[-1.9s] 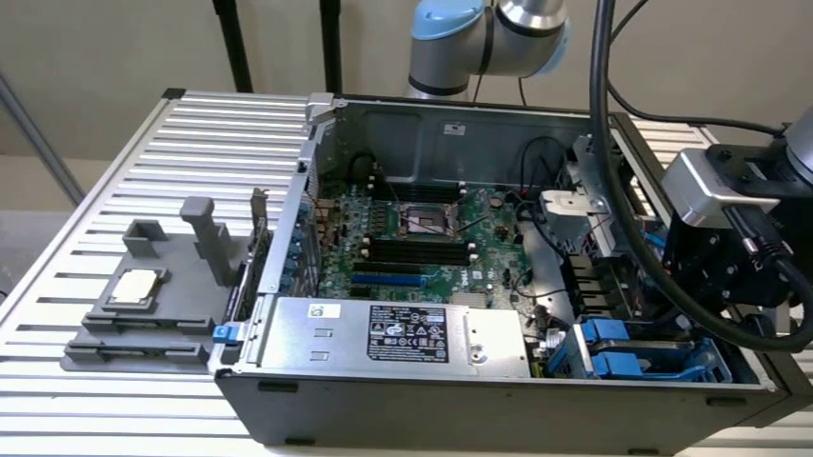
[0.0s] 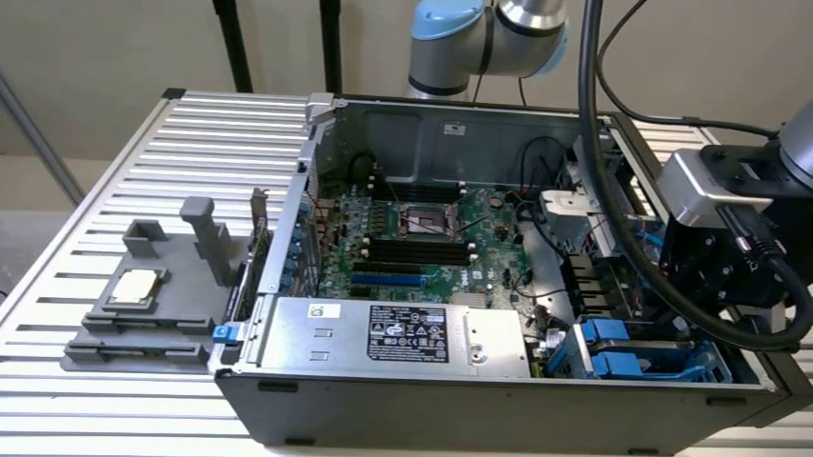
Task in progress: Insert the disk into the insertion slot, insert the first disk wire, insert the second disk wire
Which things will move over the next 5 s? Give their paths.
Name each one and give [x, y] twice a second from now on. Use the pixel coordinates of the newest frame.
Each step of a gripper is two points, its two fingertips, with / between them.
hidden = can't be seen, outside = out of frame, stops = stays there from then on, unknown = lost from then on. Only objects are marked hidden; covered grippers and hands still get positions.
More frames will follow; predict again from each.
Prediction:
gripper: [635, 242]/[639, 248] [634, 242]/[637, 247] [634, 241]/[637, 247] [635, 241]/[639, 246] [635, 242]/[638, 247] [633, 244]/[636, 249] [634, 242]/[637, 248] [643, 230]/[650, 242] [657, 218]/[664, 230] [664, 210]/[672, 222] [648, 212]/[655, 225]

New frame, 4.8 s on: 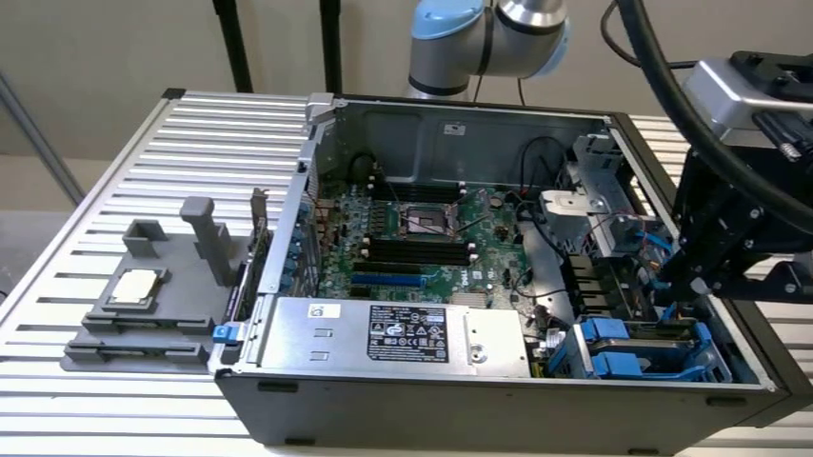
gripper: [654, 211]/[662, 224] [642, 213]/[650, 226] [642, 213]/[650, 226] [642, 213]/[650, 226] [642, 213]/[650, 226] [640, 210]/[648, 222] [640, 206]/[647, 218] [638, 207]/[650, 225] [636, 212]/[648, 230] stops

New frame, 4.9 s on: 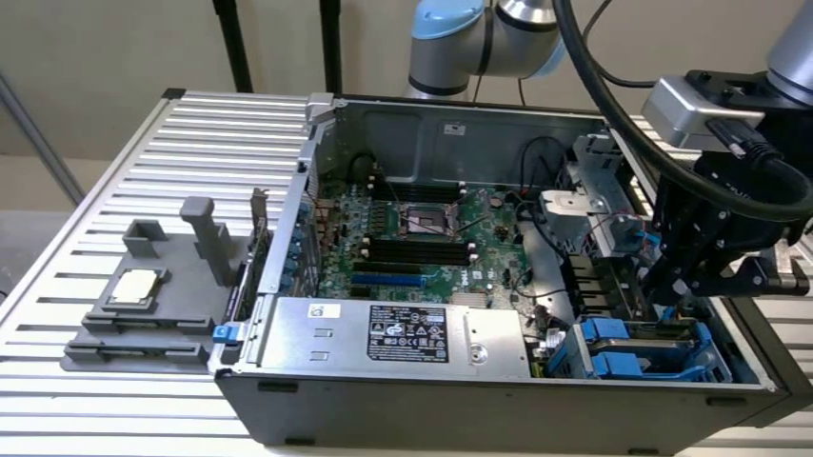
gripper: [636, 215]/[645, 228] [637, 218]/[645, 229] [638, 223]/[641, 228] [637, 232]/[640, 237] [633, 238]/[636, 243] [628, 239]/[631, 244] stops

